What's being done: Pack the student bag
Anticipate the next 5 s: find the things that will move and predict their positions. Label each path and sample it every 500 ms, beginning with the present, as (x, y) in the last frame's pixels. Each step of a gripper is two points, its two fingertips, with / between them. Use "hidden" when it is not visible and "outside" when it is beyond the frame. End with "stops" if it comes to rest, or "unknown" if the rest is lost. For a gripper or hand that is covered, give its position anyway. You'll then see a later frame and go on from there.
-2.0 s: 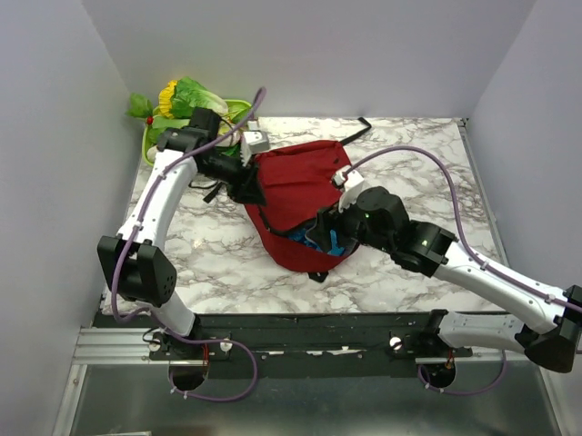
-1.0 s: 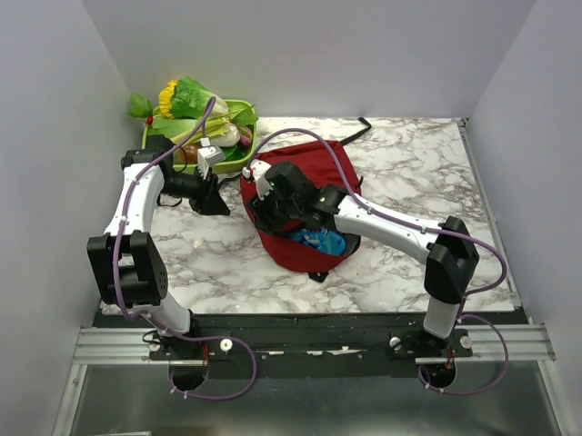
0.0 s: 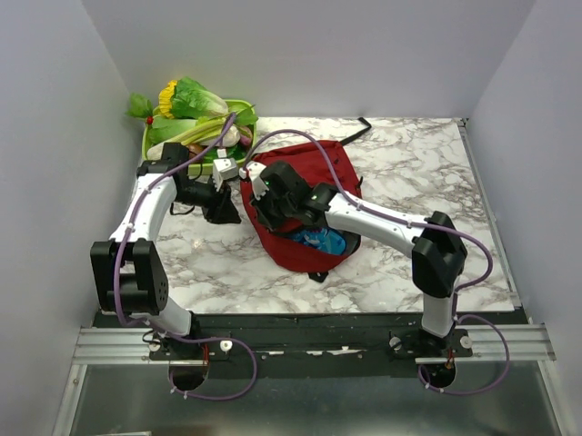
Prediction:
robot's left gripper: (239, 213)/(242, 220) (259, 211)/(259, 221) (266, 215)/(263, 227) (268, 220)/(265, 230) (263, 225)/(263, 225) (256, 222)/(256, 222) (257, 220)/(257, 220) (292, 262)/(291, 263) (309, 258)/(309, 260) (311, 261)/(311, 263) (308, 271)/(307, 273)
robot's right gripper: (258, 222)/(258, 222) (270, 234)/(270, 234) (269, 236)/(269, 236) (270, 238)/(270, 238) (274, 237)/(274, 237) (304, 248)/(304, 248) (314, 251)/(314, 251) (307, 251)/(307, 251) (312, 257)/(312, 257) (316, 252)/(316, 252) (322, 252)/(322, 252)

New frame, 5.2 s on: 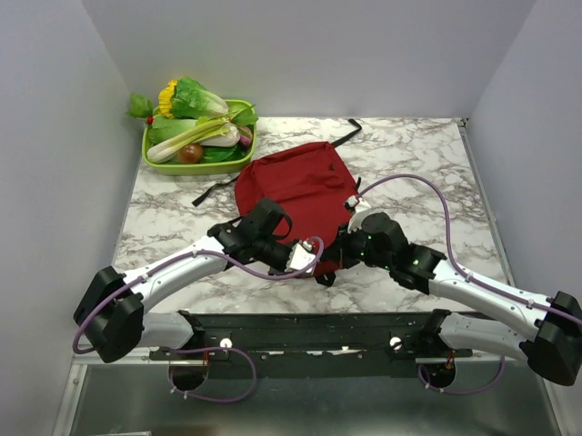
robot's left gripper: (308, 273)/(307, 277) (313, 250)/(312, 263) (311, 259)/(310, 272) (310, 263)/(309, 274) (312, 269)/(312, 269) (313, 267)/(313, 267) (307, 269)/(307, 269) (302, 270)/(302, 274) (356, 239)/(358, 250) (368, 238)/(370, 249) (363, 241)/(364, 245)
robot's right gripper: (323, 251)/(323, 251) (323, 251)/(323, 251) (323, 251)/(323, 251) (323, 252)/(323, 252) (324, 251)/(324, 251) (352, 234)/(352, 234) (371, 217)/(371, 217) (362, 214)/(362, 214) (362, 219)/(362, 219) (363, 222)/(363, 222) (363, 223)/(363, 223)

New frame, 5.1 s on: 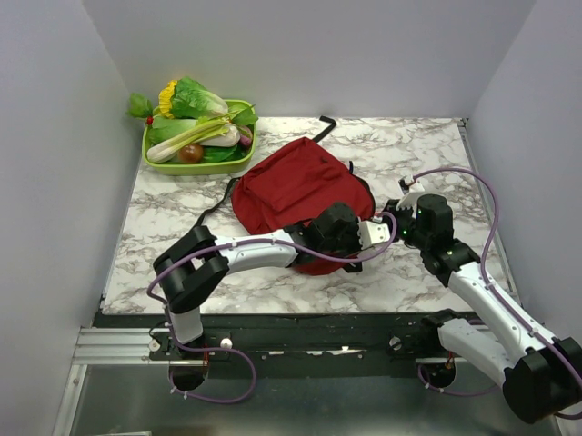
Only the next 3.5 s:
red backpack: (303, 205) (303, 205) (303, 205) (303, 206) (302, 213) (301, 224) stops
robot's left gripper: (363, 240)/(365, 245) (357, 236)/(359, 246) (357, 241)/(359, 251) (359, 245)/(359, 245) (342, 260)/(342, 260) (313, 288)/(313, 288) (325, 215)/(332, 247) (263, 182)/(285, 204)
robot's right gripper: (364, 224)/(364, 224) (363, 224)/(363, 224) (363, 225)/(363, 225) (365, 228)/(365, 228) (373, 219)/(373, 219) (362, 209)/(362, 209) (356, 211)/(377, 211) (377, 202)/(404, 202)

